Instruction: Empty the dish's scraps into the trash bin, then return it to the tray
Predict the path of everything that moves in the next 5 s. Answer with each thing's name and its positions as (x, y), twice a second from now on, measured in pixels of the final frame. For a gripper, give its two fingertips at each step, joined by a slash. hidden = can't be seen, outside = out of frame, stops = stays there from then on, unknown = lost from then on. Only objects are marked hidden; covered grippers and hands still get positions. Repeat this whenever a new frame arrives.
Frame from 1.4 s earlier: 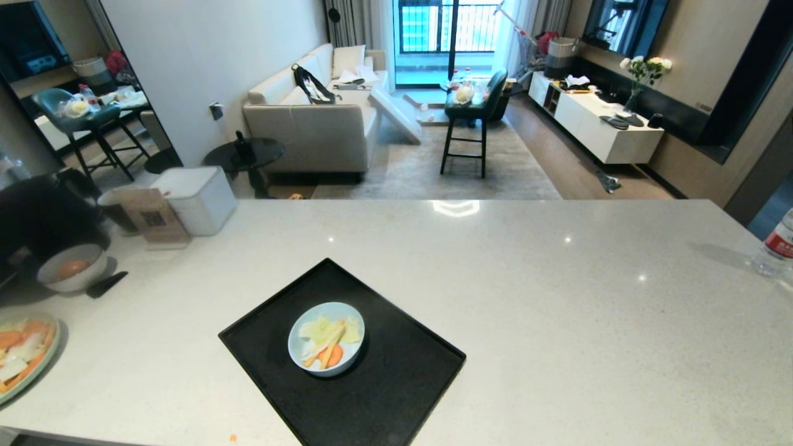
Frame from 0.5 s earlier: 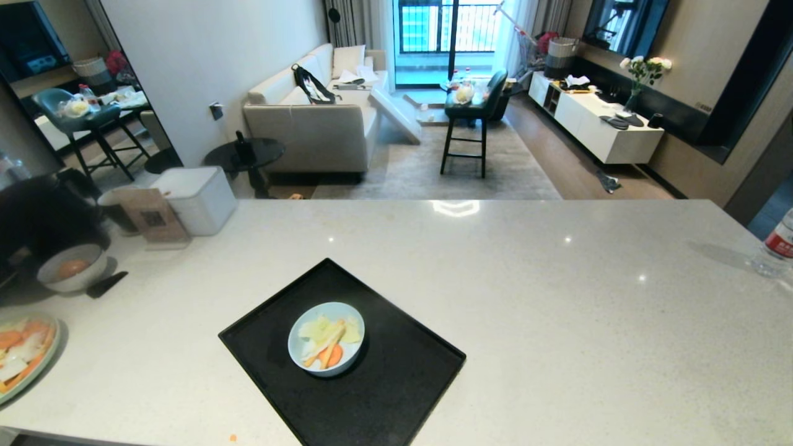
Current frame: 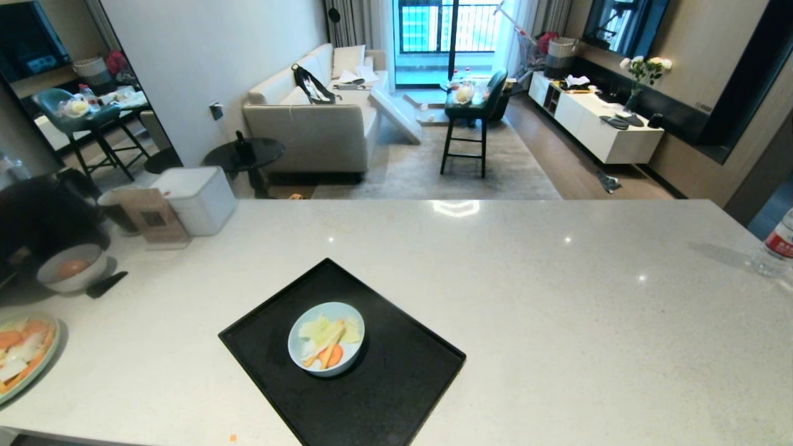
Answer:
robot's left gripper: outside outside (113, 327)/(115, 328) (207, 298)/(219, 304) (243, 308)/(283, 322) (254, 317)/(302, 329) (239, 327)/(291, 337) (240, 329)/(295, 339) (241, 335)/(297, 345) (248, 335)/(303, 347) (260, 329)/(304, 338)

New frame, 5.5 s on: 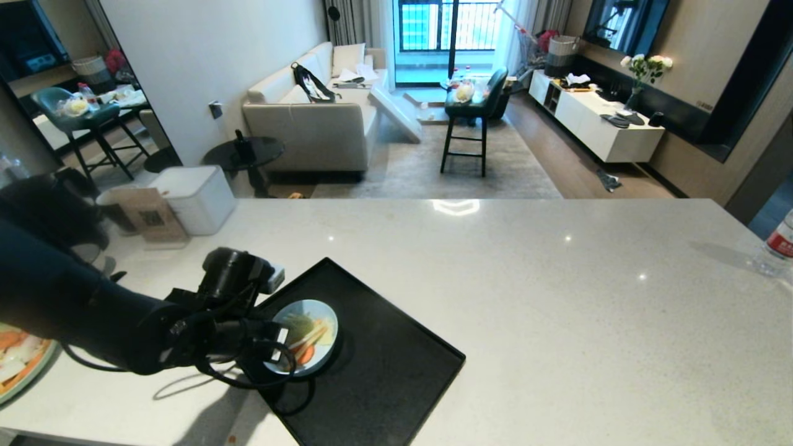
light blue bowl of vegetable scraps: (300, 338) (289, 352) (285, 354) (265, 363) (181, 363) (134, 380) (122, 395) stops
black rectangular tray: (342, 363) (337, 369) (337, 369) (337, 369) (337, 369) (337, 369) (337, 369) (337, 369) (337, 369) (338, 366) (345, 321)
robot's left gripper: (274, 341)/(276, 342) (262, 349)/(265, 349) (264, 341)/(266, 341) (238, 358)/(241, 358) (149, 367)/(152, 366) (88, 377)/(92, 376) (77, 415)/(81, 414) (83, 416)/(86, 415) stops

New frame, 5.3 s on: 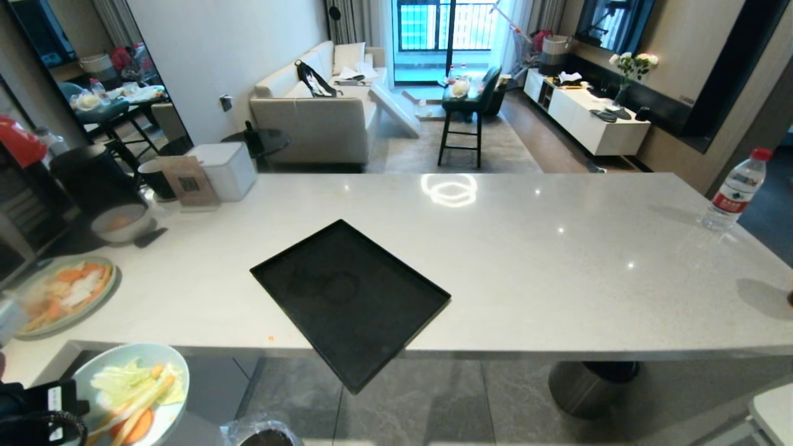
light blue bowl of vegetable scraps: (124, 399) (123, 393) (126, 390) (130, 392) stops
black rectangular tray: (349, 297) (354, 271) (353, 271) (353, 271) (353, 267) (352, 259) (348, 241) (344, 216) (339, 180) (335, 157) (332, 137)
robot's left gripper: (82, 411)/(86, 409) (82, 404)/(86, 402) (86, 400)/(90, 399) (89, 401)/(93, 400) (90, 402)/(94, 401) (94, 392)/(98, 391) stops

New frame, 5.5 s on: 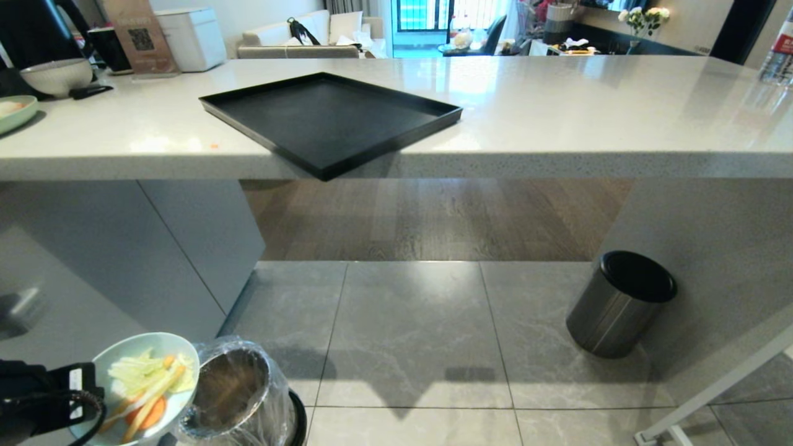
black rectangular tray: (328, 118) (328, 118) (328, 118) (345, 117) (449, 115) (554, 116) (554, 116) (554, 116) (546, 116) (524, 118) (516, 120)

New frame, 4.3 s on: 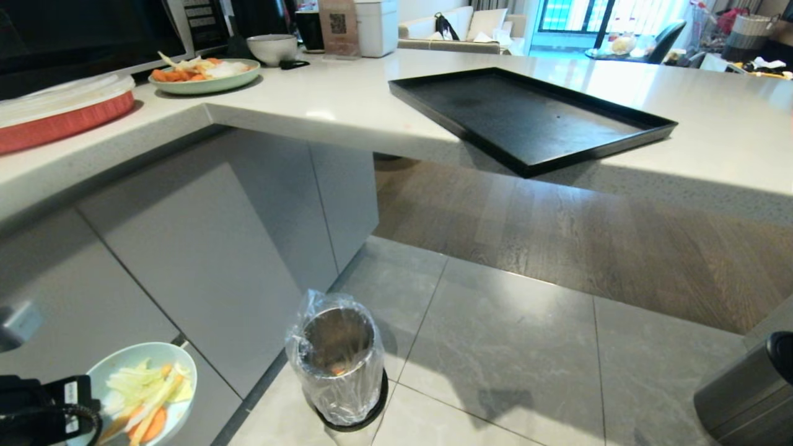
light blue bowl of vegetable scraps: (133, 399) (130, 399) (134, 399) (135, 401) (139, 400) (145, 400) (149, 399) stops
black rectangular tray: (527, 116) (517, 120) (515, 120) (515, 120) (515, 120) (516, 120) (525, 109) (554, 82) (618, 44) (710, 16) (759, 19)
robot's left gripper: (93, 410)/(96, 409) (91, 411)/(95, 410) (95, 412)/(99, 410) (96, 417)/(99, 415) (101, 413)/(104, 412) (108, 412)/(112, 411) (112, 413)/(116, 412) stops

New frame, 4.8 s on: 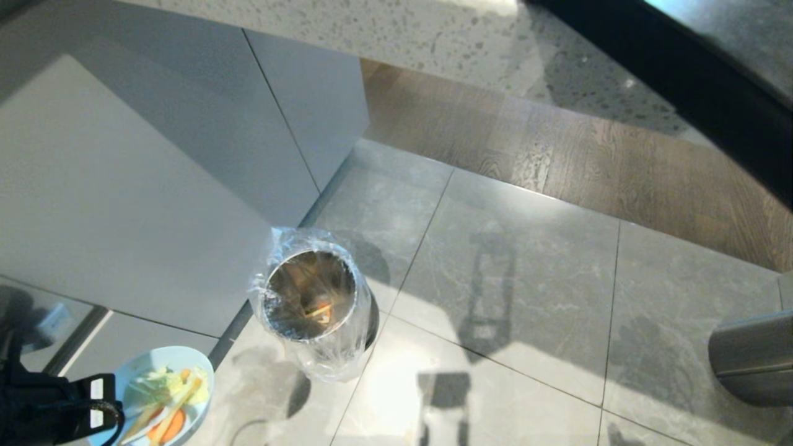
light blue bowl of vegetable scraps: (154, 400) (151, 398) (149, 398) (147, 397) (141, 396) (150, 370) (185, 342) (219, 314) (231, 308) (232, 310) (239, 301)
robot's left gripper: (115, 413)/(119, 412) (114, 410)/(117, 409) (111, 412)/(115, 410) (109, 411)/(112, 410) (103, 411)/(107, 409) (110, 371)/(114, 370) (135, 338)/(138, 338) (194, 295)/(196, 296) (212, 289)/(214, 290) (217, 283)/(219, 284) (229, 272)/(231, 273)

